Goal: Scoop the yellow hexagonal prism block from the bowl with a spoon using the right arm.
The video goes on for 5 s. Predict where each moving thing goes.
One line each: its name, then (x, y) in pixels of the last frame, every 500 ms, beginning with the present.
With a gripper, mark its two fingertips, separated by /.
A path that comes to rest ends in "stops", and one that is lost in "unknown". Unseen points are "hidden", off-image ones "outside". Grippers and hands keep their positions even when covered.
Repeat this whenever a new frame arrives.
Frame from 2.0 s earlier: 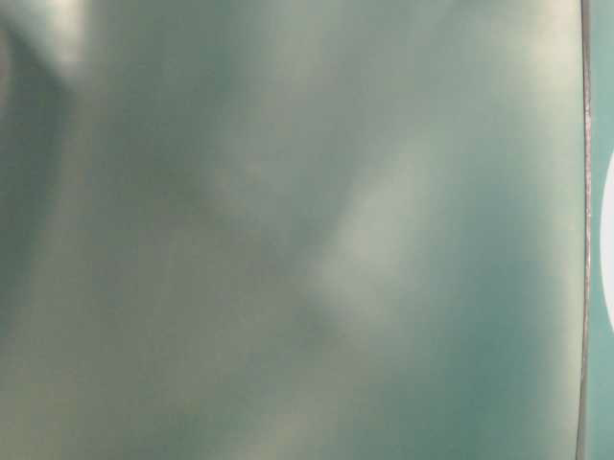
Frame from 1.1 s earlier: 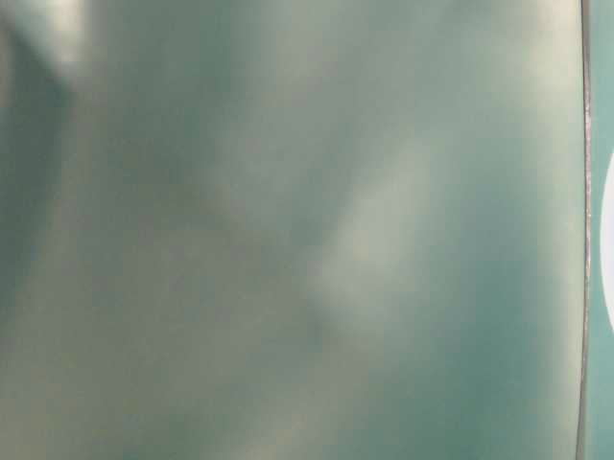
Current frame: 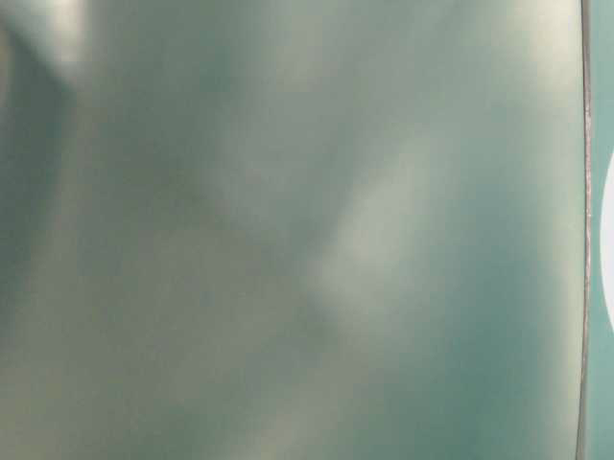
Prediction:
red spoon: hidden hidden hidden hidden (593, 77) (579, 106) (564, 89) (549, 72) hidden hidden hidden
black robot gripper: outside outside outside outside outside (527, 47)/(533, 38) (570, 70)/(573, 61) (612, 93)/(612, 84) (612, 139)/(612, 130) (612, 184)/(612, 176) (612, 221)/(612, 213)

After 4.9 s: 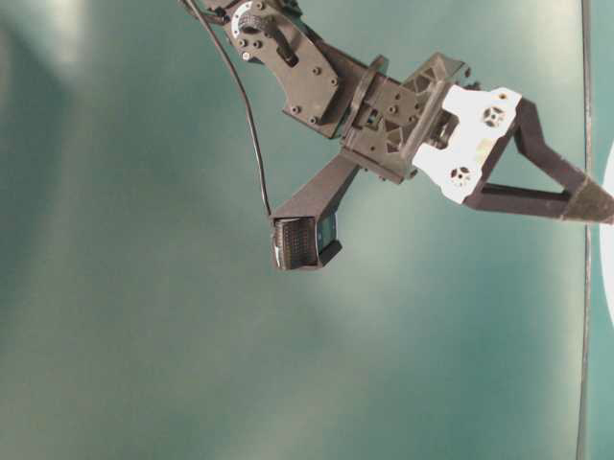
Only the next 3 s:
red spoon: hidden hidden hidden hidden (528, 235) (506, 234) (484, 232)
yellow hexagonal block: hidden hidden hidden hidden (519, 261) (496, 258) (473, 256)
black robot gripper: (612, 220)/(612, 212) (612, 225)/(612, 217) (576, 202)/(581, 193) (540, 179)/(548, 170) (506, 160)/(517, 151) (484, 157)/(494, 149) (461, 154)/(472, 147)

